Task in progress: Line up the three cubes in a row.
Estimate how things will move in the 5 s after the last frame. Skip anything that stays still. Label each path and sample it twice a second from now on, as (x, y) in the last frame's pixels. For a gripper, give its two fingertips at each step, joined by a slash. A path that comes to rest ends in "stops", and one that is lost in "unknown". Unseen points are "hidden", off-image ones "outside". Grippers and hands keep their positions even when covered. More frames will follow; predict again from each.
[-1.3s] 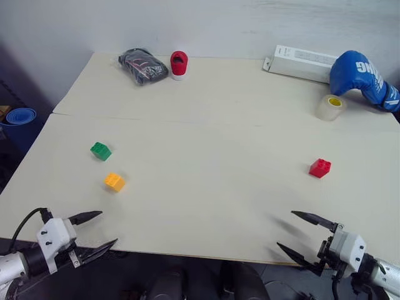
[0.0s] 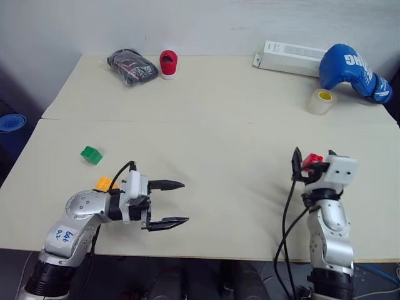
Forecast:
red toy brick: (312, 163) (307, 157) (285, 142) (242, 193) (240, 190) (239, 190) (241, 190) (242, 191) (241, 190) (242, 190) (244, 191)
green toy brick: (91, 155) (90, 156) (88, 157) (91, 155) (90, 156) (90, 156) (92, 155) (93, 154) (89, 156) (138, 146) (190, 170)
left gripper: (185, 186)/(189, 219) (186, 183)/(192, 217) (186, 181)/(193, 214) (179, 186)/(186, 219) (170, 189)/(179, 221) (72, 174)/(97, 195) (65, 160)/(91, 175) (64, 144)/(89, 154) (81, 148)/(97, 156) (133, 137)/(145, 150) (191, 162)/(196, 177)
right gripper: (329, 150)/(297, 146) (317, 147)/(294, 146) (292, 133)/(278, 138) (235, 184)/(238, 198) (233, 178)/(236, 199) (273, 166)/(267, 199) (268, 167)/(260, 199) (264, 166)/(254, 199) (269, 179)/(260, 212) (292, 194)/(280, 224) (305, 198)/(291, 228)

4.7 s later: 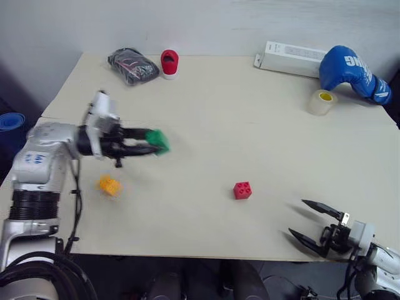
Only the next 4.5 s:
green toy brick: (157, 142) (212, 189) stops
yellow toy brick: (109, 185) (112, 182) (112, 183) (110, 184) (110, 184) (110, 183) (110, 184) (126, 180) (153, 185) (168, 188)
left gripper: (154, 132)/(164, 148) (215, 181)/(218, 196) (211, 182)/(213, 197) (187, 167)/(182, 194) (57, 156)/(77, 177) (47, 195)/(70, 208) (98, 177)/(119, 187) (123, 180)/(136, 186) (153, 180)/(159, 193) (172, 181)/(171, 199)
right gripper: (301, 200)/(288, 228) (307, 196)/(293, 229) (313, 200)/(298, 232) (289, 177)/(275, 210) (265, 173)/(254, 208) (252, 172)/(244, 209) (251, 168)/(243, 204) (255, 171)/(245, 206) (261, 178)/(251, 212) (265, 181)/(254, 214)

